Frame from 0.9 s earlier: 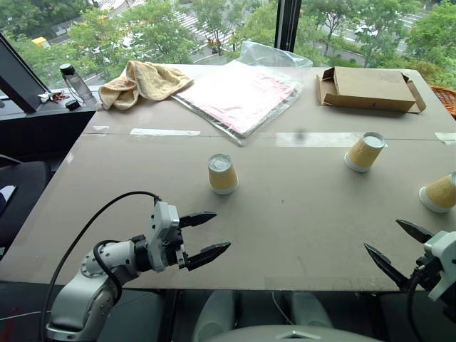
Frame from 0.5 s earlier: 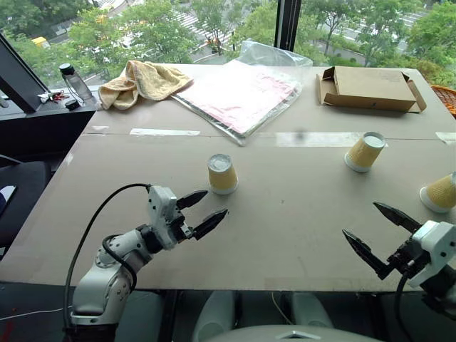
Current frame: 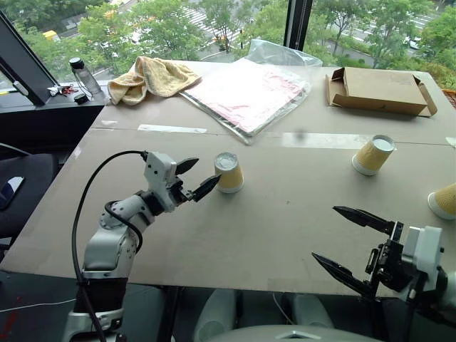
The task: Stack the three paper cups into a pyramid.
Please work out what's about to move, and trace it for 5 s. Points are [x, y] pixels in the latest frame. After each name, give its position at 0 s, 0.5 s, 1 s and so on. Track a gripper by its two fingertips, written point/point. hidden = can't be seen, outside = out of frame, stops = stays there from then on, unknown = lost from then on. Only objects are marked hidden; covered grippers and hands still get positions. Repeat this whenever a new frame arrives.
yellow paper cup: [229, 173] [232, 174] [264, 174] [278, 177] stops
yellow paper cup: [372, 155] [372, 155] [372, 155] [372, 155] [372, 155] [370, 153] [355, 160] [322, 180] [309, 185] [308, 181] [308, 181]
left gripper: [199, 158]/[222, 175] [224, 159]/[238, 172] [262, 159]/[273, 173] [274, 157]/[287, 177] [253, 165]/[265, 190] [249, 177]/[257, 209] [237, 181]/[245, 214] [214, 186]/[222, 217] [199, 187]/[206, 219] [193, 182]/[199, 214] [216, 174]/[219, 207]
right gripper: [311, 253]/[333, 207] [317, 246]/[344, 206] [326, 241]/[358, 207] [338, 231]/[374, 205] [365, 193]/[405, 182] [363, 159]/[398, 153] [344, 155]/[371, 146] [314, 180]/[335, 163] [301, 185]/[320, 167] [296, 183]/[319, 163] [368, 161]/[405, 146]

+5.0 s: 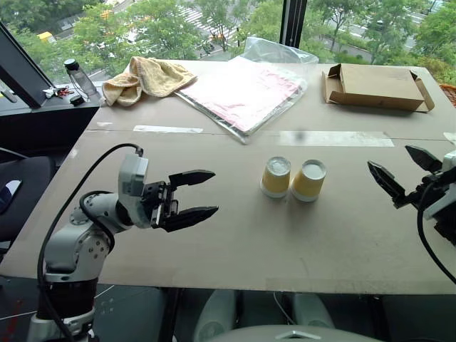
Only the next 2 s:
yellow paper cup: hidden [447, 195] [378, 169] [310, 142] [301, 152]
left gripper: [216, 174]/[219, 207] [229, 170]/[232, 204] [220, 165]/[223, 196] [210, 161]/[214, 187] [209, 165]/[216, 192]
right gripper: [368, 161]/[405, 146] [446, 178]/[455, 175] [374, 159]/[390, 146] [303, 140]/[326, 116] [294, 150]/[314, 127]

